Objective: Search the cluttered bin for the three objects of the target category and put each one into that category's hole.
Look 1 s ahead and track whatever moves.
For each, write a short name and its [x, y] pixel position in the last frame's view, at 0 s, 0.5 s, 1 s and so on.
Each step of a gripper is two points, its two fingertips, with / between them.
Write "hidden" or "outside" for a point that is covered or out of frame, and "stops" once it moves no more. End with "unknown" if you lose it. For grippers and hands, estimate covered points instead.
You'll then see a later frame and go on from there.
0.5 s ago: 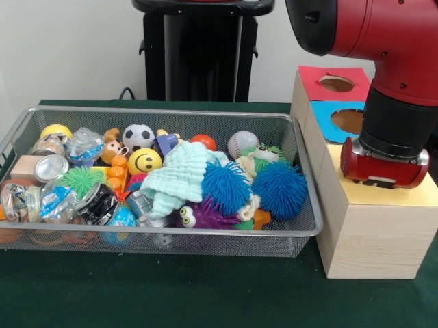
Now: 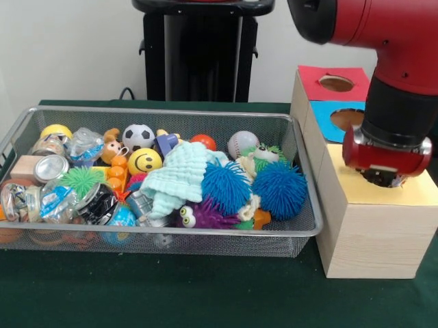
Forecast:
gripper: [363, 208]/[363, 208] [403, 122]/[403, 122] [389, 64]/[389, 64]

